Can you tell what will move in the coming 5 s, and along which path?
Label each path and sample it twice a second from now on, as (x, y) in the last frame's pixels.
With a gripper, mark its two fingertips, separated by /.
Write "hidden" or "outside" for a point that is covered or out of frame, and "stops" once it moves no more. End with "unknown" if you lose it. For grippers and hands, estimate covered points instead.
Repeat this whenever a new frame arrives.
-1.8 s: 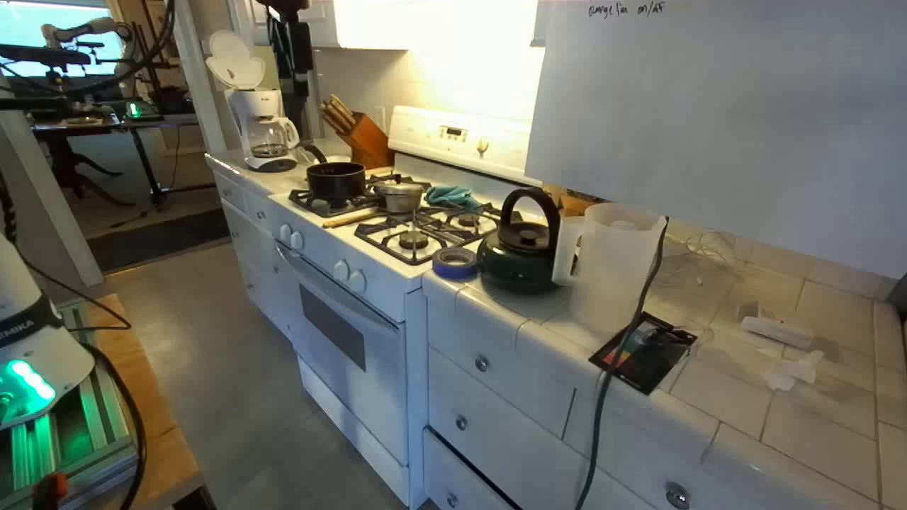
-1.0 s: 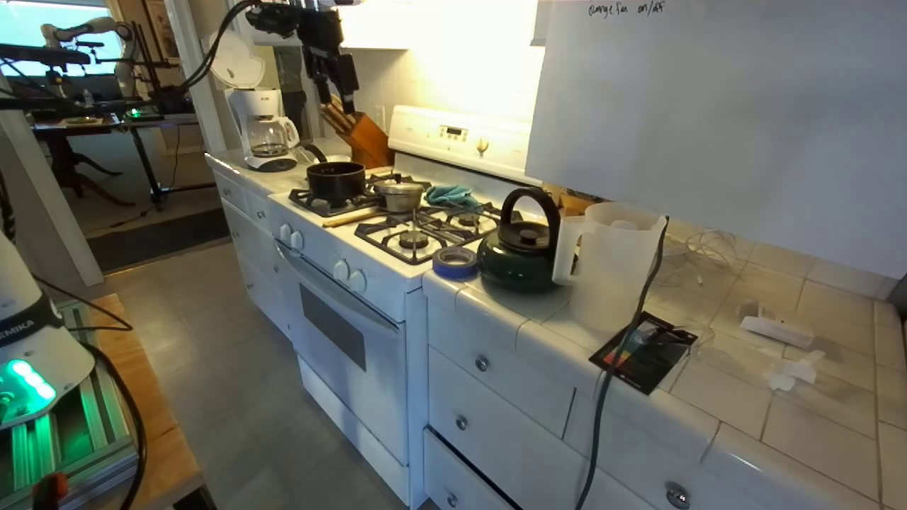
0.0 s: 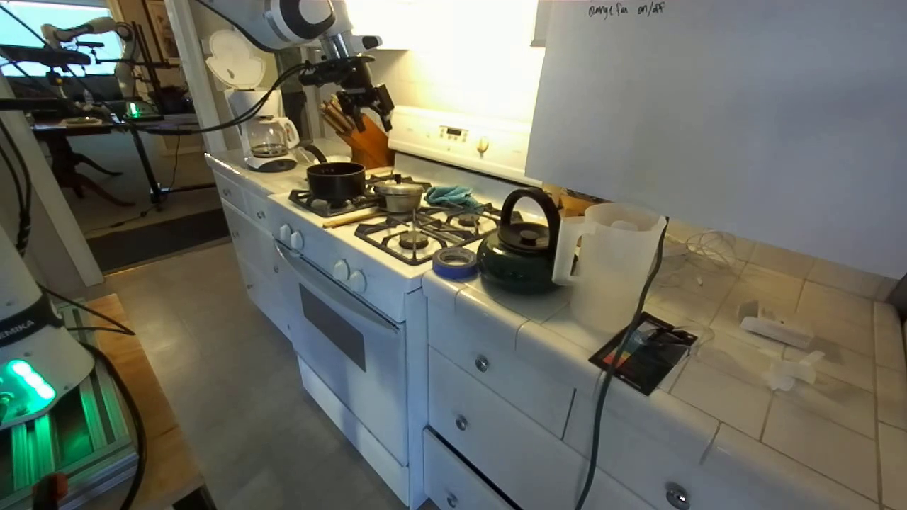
gripper: (389, 130)/(365, 131) (392, 133)/(368, 134) (405, 142)/(380, 143) (398, 160)/(373, 161) (407, 175)/(382, 175) (408, 176)/(383, 177) (410, 179)/(387, 179) (409, 178)/(388, 179) (415, 164)/(391, 167) (415, 164)/(391, 167) (412, 171)/(388, 174)

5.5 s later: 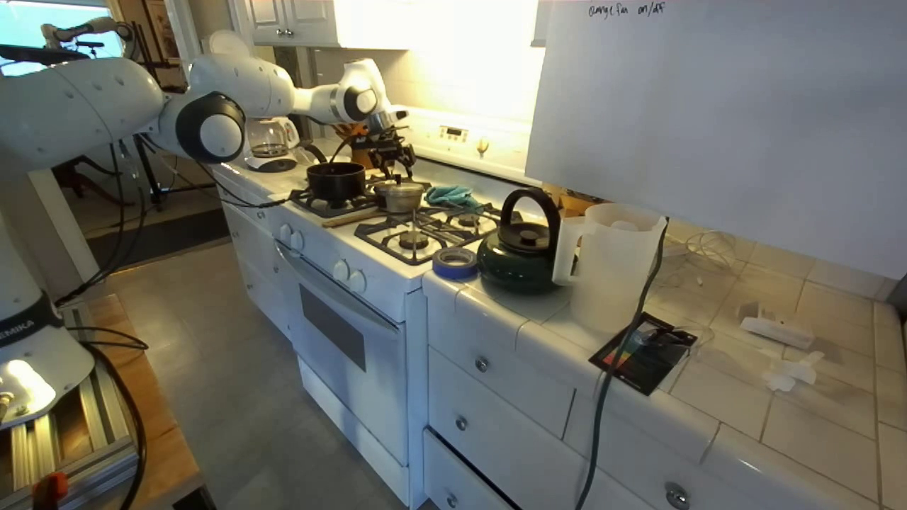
silver pot lid with black knob: (398, 186) (398, 185) (398, 184) (398, 163) (405, 151) (422, 154) (445, 165) (453, 173) (461, 178) stops
gripper: (411, 176)/(391, 179) (405, 179)/(397, 180) (404, 177)/(398, 177) (403, 152)/(397, 153) (404, 139)/(398, 140) (428, 140)/(423, 141) (452, 155)/(448, 155) (461, 179)/(459, 178) (465, 167)/(463, 167) (464, 157)/(461, 157) (468, 157)/(465, 157)

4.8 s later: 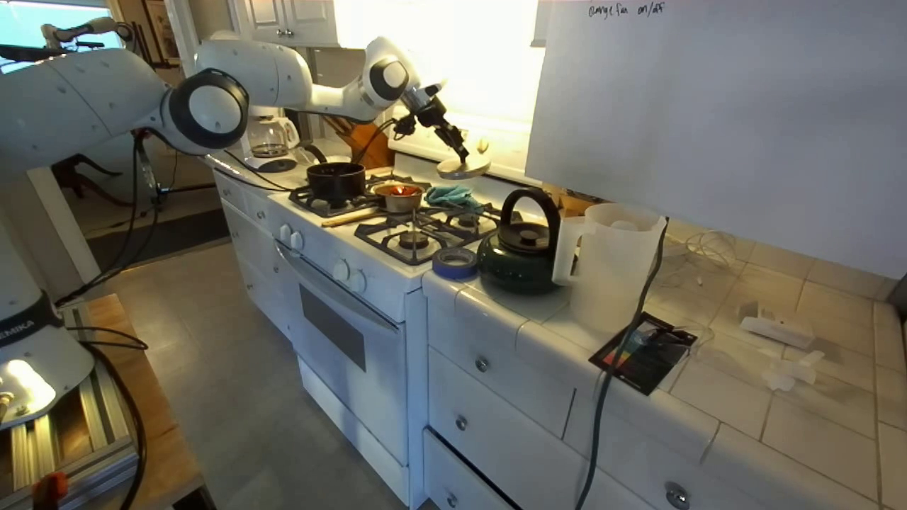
silver pot lid with black knob: (463, 166) (462, 182) (455, 199) (456, 205) (458, 203) (459, 206) stops
gripper: (467, 155)/(464, 154) (467, 173)/(463, 171) (461, 192)/(457, 190) (461, 195)/(458, 194) (461, 192)/(459, 191) (463, 196)/(461, 194) (466, 196)/(462, 194) (465, 192)/(456, 187) (442, 173)/(425, 171) (434, 186)/(411, 185) (436, 191)/(412, 190)

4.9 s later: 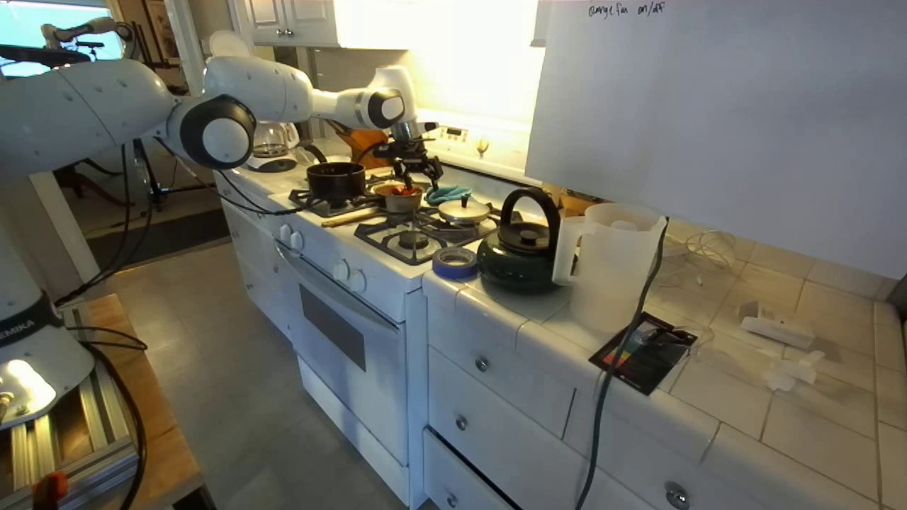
gripper: (436, 190)/(412, 190) (432, 194)/(409, 193) (426, 201)/(414, 199) (422, 200)/(412, 199) (423, 197)/(409, 194) (416, 198)/(412, 196) (416, 195)/(414, 194) (426, 178)/(425, 178) (427, 175)/(426, 174) (425, 182)/(418, 177) (429, 190)/(417, 184)

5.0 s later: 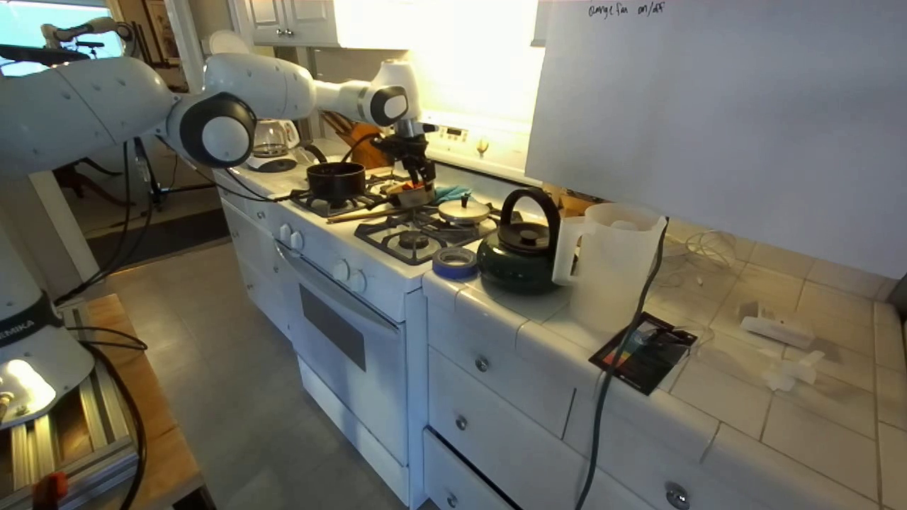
small silver saucepan: (410, 193) (405, 194) (404, 194) (404, 195) (405, 188) (408, 174) (398, 175) (407, 181) (417, 190) (424, 186) (430, 178)
gripper: (429, 190)/(417, 184) (428, 200)/(418, 195) (425, 199)/(420, 197) (424, 197)/(423, 196) (423, 191)/(422, 190) (423, 175)/(422, 174) (403, 177)/(403, 176) (409, 180)/(409, 180) (414, 192)/(415, 191) (415, 193)/(416, 192) (423, 183)/(424, 183)

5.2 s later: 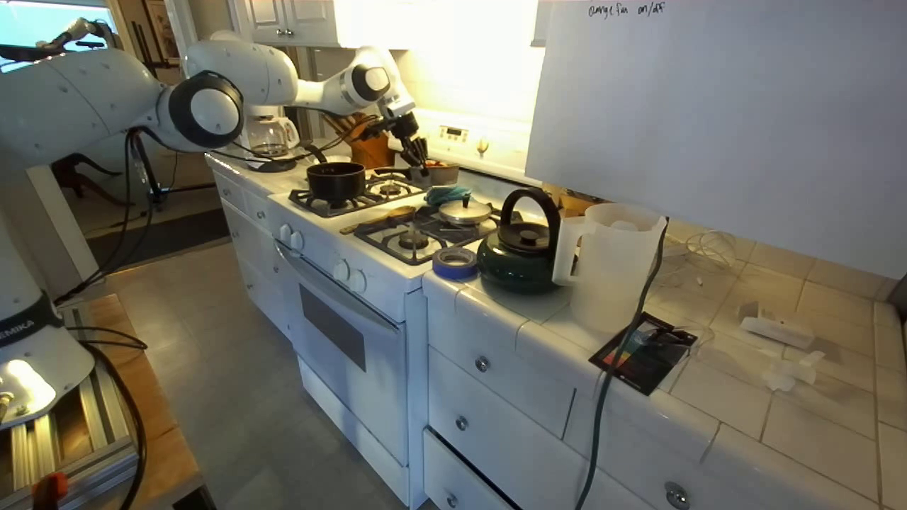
small silver saucepan: (432, 174) (435, 168) (437, 167) (432, 171) (428, 174) (425, 177) (439, 182) (453, 186) (464, 186) (468, 181) (453, 169)
gripper: (427, 175)/(427, 174) (432, 169)/(433, 169) (435, 171)/(435, 171) (428, 174)/(428, 173) (420, 179)/(420, 178) (422, 182)/(423, 181) (433, 180)/(434, 179) (456, 187)/(456, 186) (479, 187)/(479, 186) (478, 184)/(478, 183) (451, 156)/(450, 156)

